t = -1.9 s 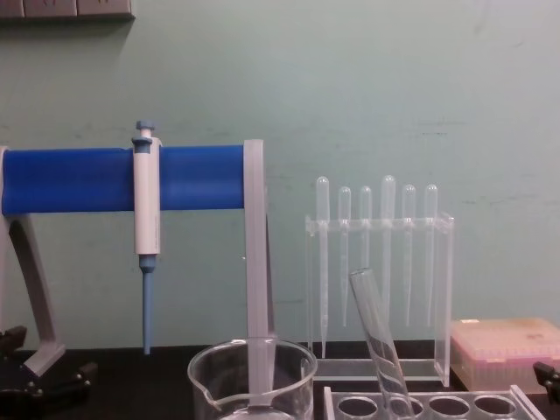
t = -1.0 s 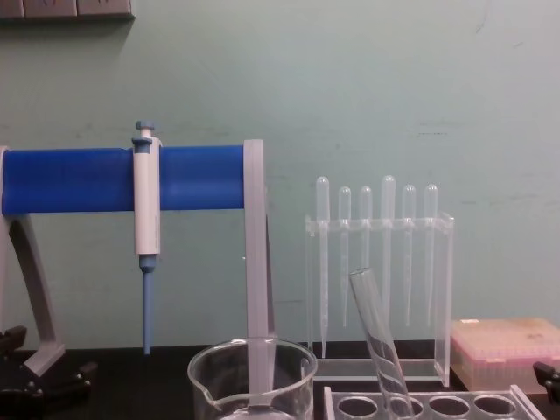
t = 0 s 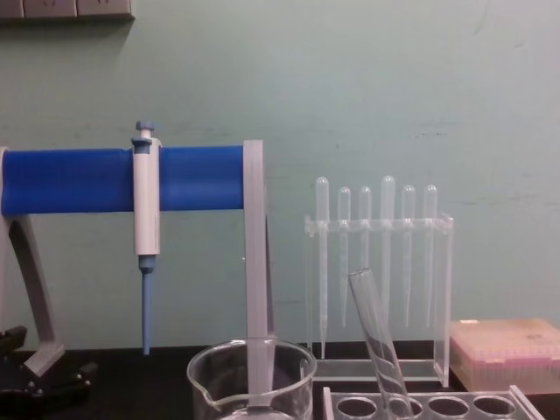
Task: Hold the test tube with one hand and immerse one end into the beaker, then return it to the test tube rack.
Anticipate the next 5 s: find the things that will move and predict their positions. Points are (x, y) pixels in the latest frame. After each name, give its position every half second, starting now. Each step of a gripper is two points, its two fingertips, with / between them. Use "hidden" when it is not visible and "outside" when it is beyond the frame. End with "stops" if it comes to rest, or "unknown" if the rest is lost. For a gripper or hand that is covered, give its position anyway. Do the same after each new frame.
glass test tube: (389, 375) (389, 375) (389, 375) (389, 375) (391, 370) (407, 323) (418, 259) stops
robot's right gripper: outside (459, 380)/(506, 320) (354, 369)/(403, 318) (341, 361)/(382, 321) (351, 344)/(370, 328) (373, 265)/(386, 259) (395, 194)/(409, 192) stops

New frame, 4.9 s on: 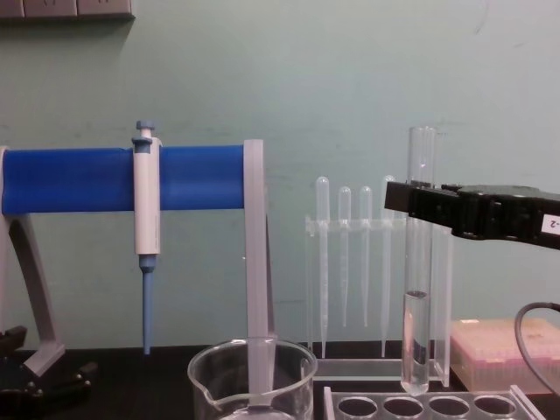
glass test tube: (418, 262) (418, 262) (418, 262) (418, 262) (418, 262) (397, 251) (363, 232) (328, 213) (295, 275) (261, 338) (256, 351)
robot's right gripper: (395, 198)/(409, 196) (395, 198)/(409, 196) (395, 198)/(409, 196) (395, 198)/(409, 196) (395, 198)/(409, 196) (395, 198)/(409, 196) (395, 198)/(409, 196) (302, 148)/(316, 146) (218, 222)/(233, 217) (221, 299)/(236, 291) (235, 303)/(250, 296)

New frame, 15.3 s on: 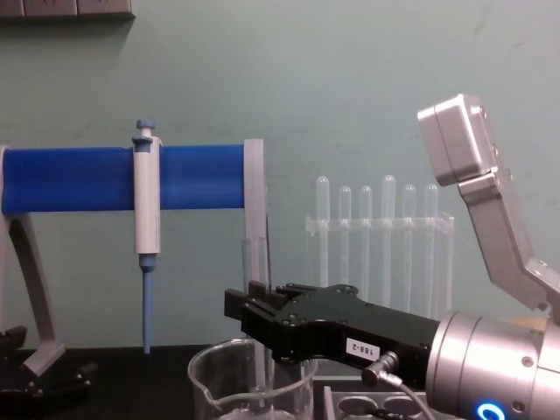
glass test tube: (260, 353) (260, 353) (259, 344) (265, 276) (315, 162) (404, 251) (393, 289) (399, 296) (403, 331) (399, 356) (391, 371)
robot's right gripper: (234, 302)/(249, 295) (234, 302)/(249, 295) (234, 302)/(249, 295) (231, 205)/(247, 200) (305, 97)/(321, 92) (377, 197)/(392, 191) (366, 227)/(380, 221) (368, 239)/(383, 232) (376, 279)/(391, 272) (363, 315)/(377, 306) (364, 334)/(393, 313)

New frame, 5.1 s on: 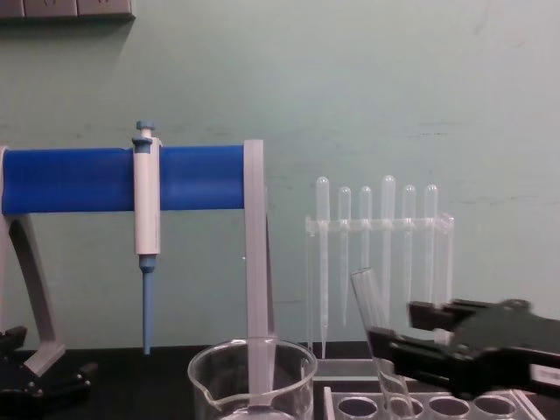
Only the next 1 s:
robot's right gripper: (382, 344)/(416, 318) (521, 342)/outside (558, 385)/outside

